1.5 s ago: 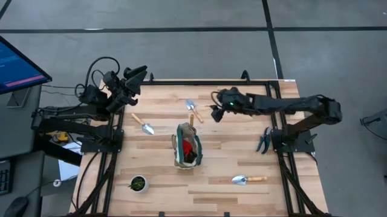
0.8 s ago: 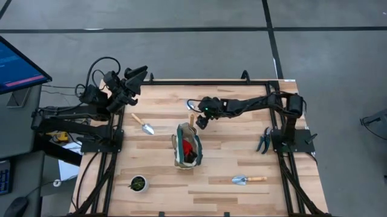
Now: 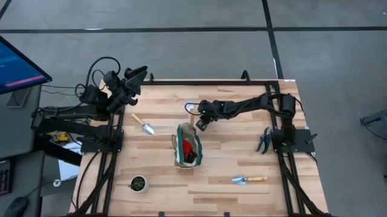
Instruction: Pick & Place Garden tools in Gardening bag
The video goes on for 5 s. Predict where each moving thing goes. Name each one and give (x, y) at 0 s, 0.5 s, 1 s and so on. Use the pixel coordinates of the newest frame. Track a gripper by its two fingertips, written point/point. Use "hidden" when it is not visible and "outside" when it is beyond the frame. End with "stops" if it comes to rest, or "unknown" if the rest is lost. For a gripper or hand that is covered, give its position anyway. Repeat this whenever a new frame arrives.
wooden-handled garden trowel: (195, 112) (206, 111) (218, 110) (220, 118) (215, 132) (199, 145) (188, 153) (186, 157) stops
robot's left gripper: (147, 66)/(146, 71) (147, 67)/(147, 71) (165, 84)/(166, 89) (185, 104)/(184, 109) (187, 109)/(184, 112) (184, 123)/(178, 124) (181, 138)/(177, 139) (178, 151)/(175, 152) (181, 159)/(179, 159) stops
robot's right gripper: (203, 121)/(204, 119) (212, 121)/(213, 119) (228, 114)/(229, 113) (241, 128)/(241, 126) (235, 136)/(235, 133) (216, 140)/(215, 137) (205, 149)/(204, 147) (206, 150)/(205, 147) (206, 150)/(205, 147) (205, 148)/(204, 146) (205, 146)/(203, 144)

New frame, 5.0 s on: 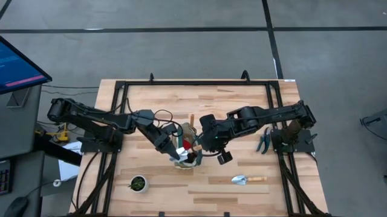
wooden-handled garden trowel: (185, 154) (183, 137) (182, 120) (176, 115) (170, 120) (171, 118) (173, 116) (181, 115) (201, 116) (220, 117) (226, 125)
robot's left gripper: (179, 159)/(179, 159) (180, 158)/(180, 158) (184, 131)/(184, 131) (170, 131)/(170, 131) (166, 137)/(166, 137) (169, 135)/(169, 135) (170, 131)/(170, 131) (172, 131)/(172, 131) (175, 129)/(174, 130) (163, 125)/(157, 128) (153, 112)/(151, 113)
robot's right gripper: (205, 146)/(203, 144) (211, 142)/(208, 132) (231, 113)/(236, 104) (194, 115)/(195, 102) (178, 122)/(173, 108) (178, 111)/(173, 97) (178, 110)/(174, 98) (177, 108)/(175, 103) (179, 105)/(178, 102) (225, 97)/(225, 93) (221, 127)/(222, 124)

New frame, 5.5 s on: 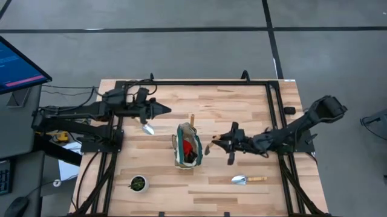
wooden-handled garden trowel: (212, 145) (207, 136) (210, 136) (205, 137) (203, 136) (203, 136) (200, 139) (197, 142) stops
robot's left gripper: (171, 109)/(171, 109) (172, 108)/(172, 108) (172, 107)/(172, 107) (171, 104)/(171, 104) (171, 102)/(171, 102) (171, 100)/(171, 101) (171, 100)/(171, 100) (171, 100)/(171, 100) (171, 100)/(171, 100) (167, 100)/(167, 103) (151, 111)/(155, 110)
robot's right gripper: (212, 140)/(212, 137) (207, 131)/(207, 129) (209, 133)/(210, 130) (204, 134)/(204, 131) (204, 134)/(204, 131) (203, 134)/(203, 131) (200, 136)/(200, 134) (194, 141)/(194, 138) (192, 142)/(192, 138) (196, 141)/(195, 130) (209, 124)/(212, 114)

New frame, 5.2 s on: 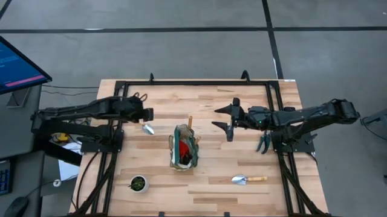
wooden-handled garden trowel: (143, 125) (143, 125) (143, 125) (143, 125) (143, 125) (143, 125) (143, 124) (150, 117) (157, 118) (158, 122) (159, 130)
robot's left gripper: (147, 116)/(152, 115) (142, 117)/(148, 115) (135, 124)/(142, 118) (133, 120)/(139, 115) (132, 121)/(139, 116) (136, 120)/(142, 116) (138, 118)/(139, 117) (153, 97)/(154, 97) (163, 105)/(163, 107) (160, 119)/(159, 121) (158, 126)/(158, 128)
robot's right gripper: (212, 122)/(214, 111) (212, 122)/(214, 112) (212, 126)/(214, 115) (212, 128)/(214, 117) (212, 124)/(214, 114) (212, 125)/(214, 115) (212, 127)/(214, 116) (212, 126)/(214, 116) (211, 120)/(213, 109) (211, 114)/(214, 106) (211, 114)/(214, 106)

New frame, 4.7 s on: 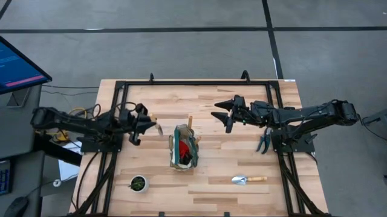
wooden-handled garden trowel: (157, 125) (162, 133) (168, 136) (171, 140) stops
robot's left gripper: (156, 119)/(156, 121) (161, 127)/(161, 129) (169, 129)/(168, 131) (173, 133)/(173, 135) (172, 133)/(172, 135) (172, 131)/(172, 136) (171, 127)/(170, 137) (158, 115)/(155, 125) (140, 104)/(134, 112) (140, 105)/(133, 114) (140, 107)/(132, 115)
robot's right gripper: (211, 112)/(214, 105) (211, 114)/(214, 106) (211, 115)/(214, 107) (211, 118)/(214, 109) (211, 120)/(213, 111) (211, 120)/(213, 111) (211, 119)/(213, 111) (214, 114)/(219, 106) (239, 123)/(246, 118) (253, 146)/(252, 135) (261, 148)/(258, 138)

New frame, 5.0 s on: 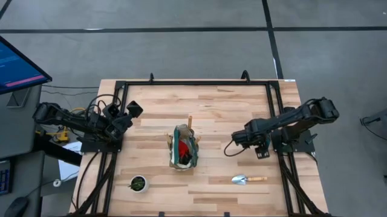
teal pruning shears: (264, 141) (264, 141) (264, 140) (264, 140) (263, 140) (259, 140) (250, 142) (230, 143) (230, 143) (230, 144) (224, 136)
robot's right gripper: (261, 148)/(258, 138) (256, 152)/(253, 143) (243, 148)/(243, 147) (253, 143)/(254, 139) (260, 146)/(262, 138) (256, 144)/(256, 141) (240, 142)/(240, 142) (226, 139)/(226, 139) (220, 143)/(220, 138) (220, 138)/(220, 137) (216, 118)/(217, 117)

